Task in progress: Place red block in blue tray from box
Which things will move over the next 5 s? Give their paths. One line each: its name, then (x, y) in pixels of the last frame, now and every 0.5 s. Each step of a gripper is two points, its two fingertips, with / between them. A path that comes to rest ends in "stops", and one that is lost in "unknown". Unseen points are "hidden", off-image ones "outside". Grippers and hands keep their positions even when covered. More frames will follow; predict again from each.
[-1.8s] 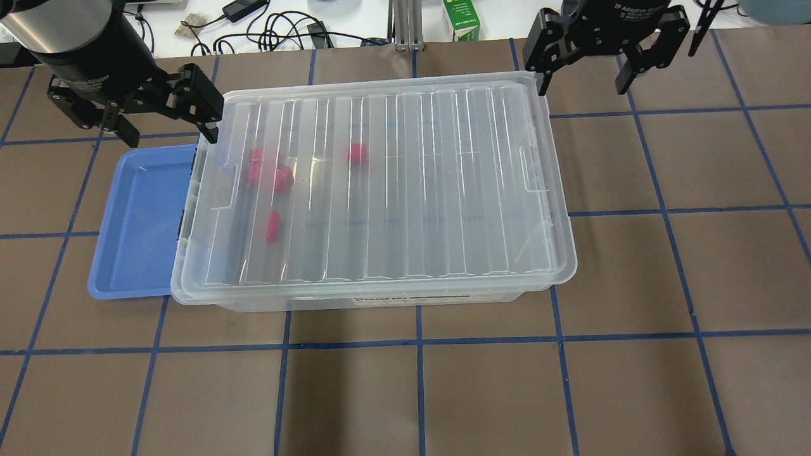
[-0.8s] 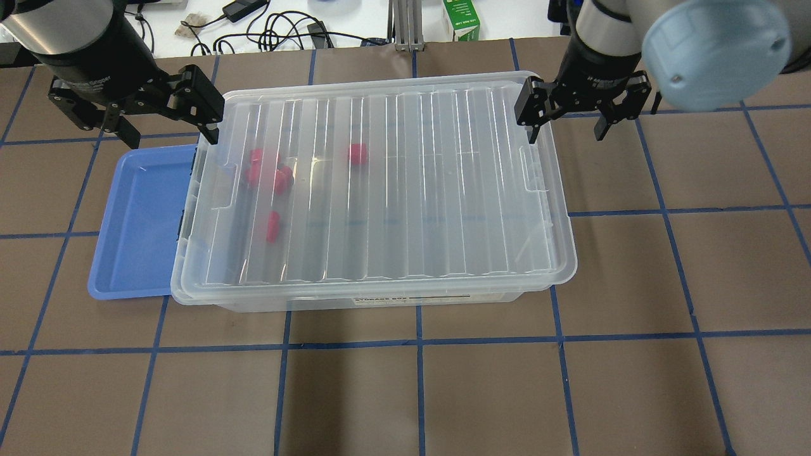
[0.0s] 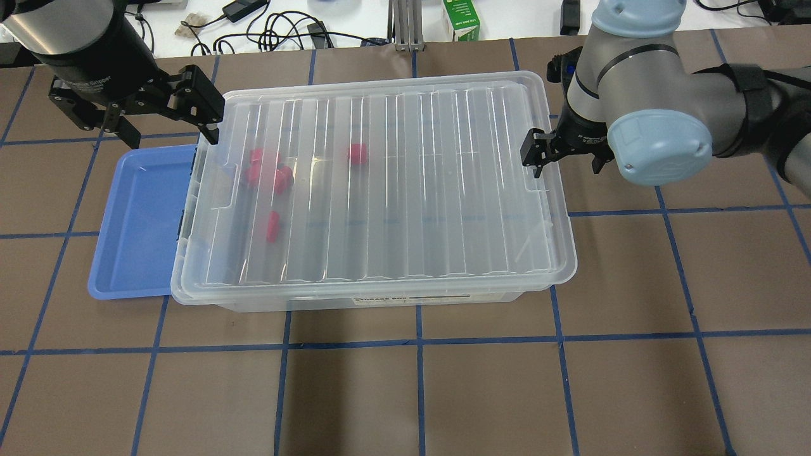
clear plastic lid: (378, 184) (394, 182) (439, 180) (481, 177) (500, 176) stops
robot's left gripper: (142, 143)/(214, 138) (142, 142)/(214, 138) (142, 142)/(213, 138) (142, 143)/(213, 138) (142, 143)/(214, 138) (144, 140)/(215, 136) (162, 156)/(228, 152) (208, 187)/(262, 184) (229, 209)/(279, 205) (238, 222)/(286, 216) (244, 229)/(291, 224)
robot's right gripper: (537, 170)/(591, 167) (558, 169)/(613, 162) (599, 164)/(655, 155) (649, 163)/(705, 153) (661, 162)/(718, 152) (661, 142)/(719, 132) (648, 97)/(714, 93) (561, 100)/(631, 98) (540, 99)/(610, 95) stops

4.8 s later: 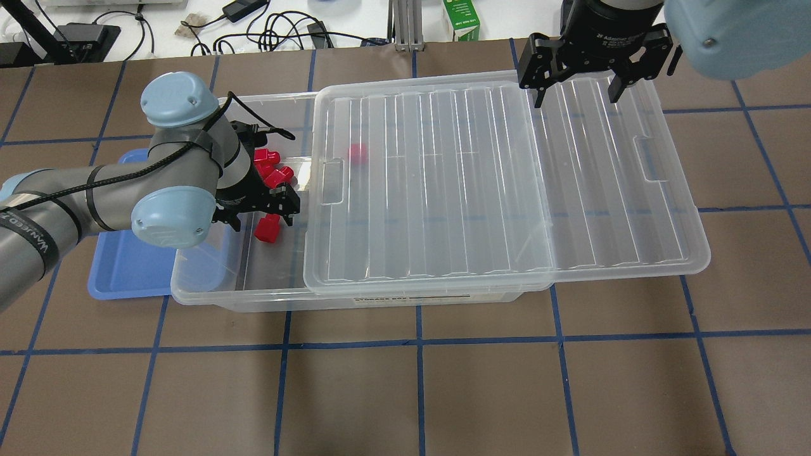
red block: (267, 227) (267, 227) (267, 227) (267, 227) (269, 226) (271, 226) (274, 225) (276, 222) (258, 214) (205, 200) (151, 186)
robot's left gripper: (242, 227)/(290, 222) (251, 232)/(297, 227) (257, 228)/(301, 223) (259, 225)/(302, 220) (258, 227)/(301, 223) (261, 230)/(300, 226) (264, 227)/(297, 223) (273, 226)/(289, 224) (265, 216)/(281, 214) (228, 184)/(247, 182) (137, 168)/(157, 165)

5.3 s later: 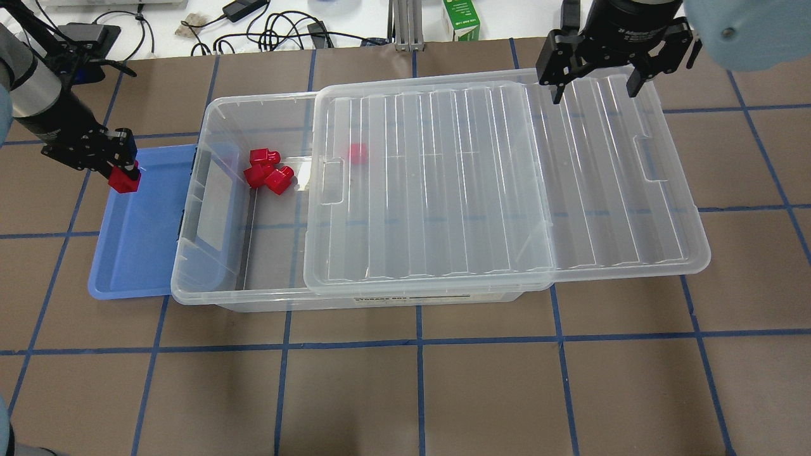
clear plastic lid: (502, 176) (502, 176) (502, 176) (502, 176) (500, 176) (488, 177) (461, 178) (416, 181) (382, 183) stops
red block: (123, 179) (134, 207) (145, 233) stops
robot's left gripper: (119, 180)/(137, 178) (133, 227)/(149, 224) (140, 235)/(155, 231) (107, 195)/(150, 187) (125, 130)/(181, 129) (173, 127)/(235, 131) (171, 120)/(235, 119) (165, 125)/(229, 122) stops
robot's right gripper: (558, 97)/(628, 91) (631, 86)/(700, 76) (713, 106)/(778, 96) (703, 154)/(758, 142) (691, 169)/(744, 158) (680, 174)/(734, 167) (646, 181)/(699, 178) (602, 185)/(656, 184) (565, 183)/(619, 181) (566, 164)/(621, 160) (564, 125)/(630, 121)

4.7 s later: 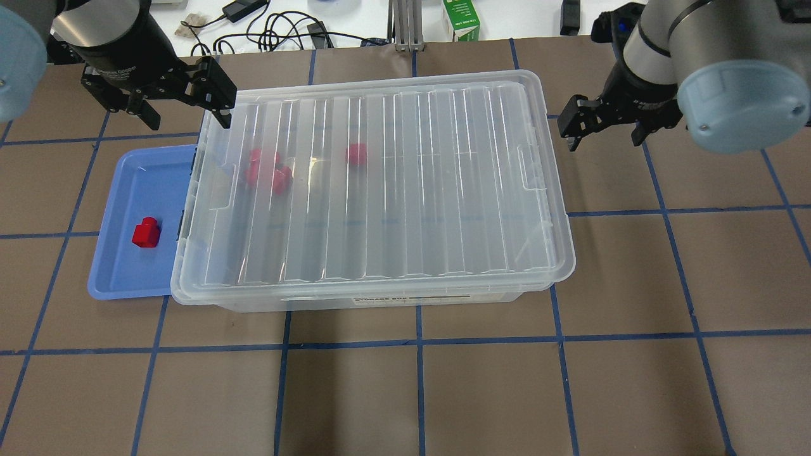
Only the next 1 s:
robot's right gripper: (572, 144)/(631, 140) (547, 122)/(614, 118) (535, 124)/(603, 120)

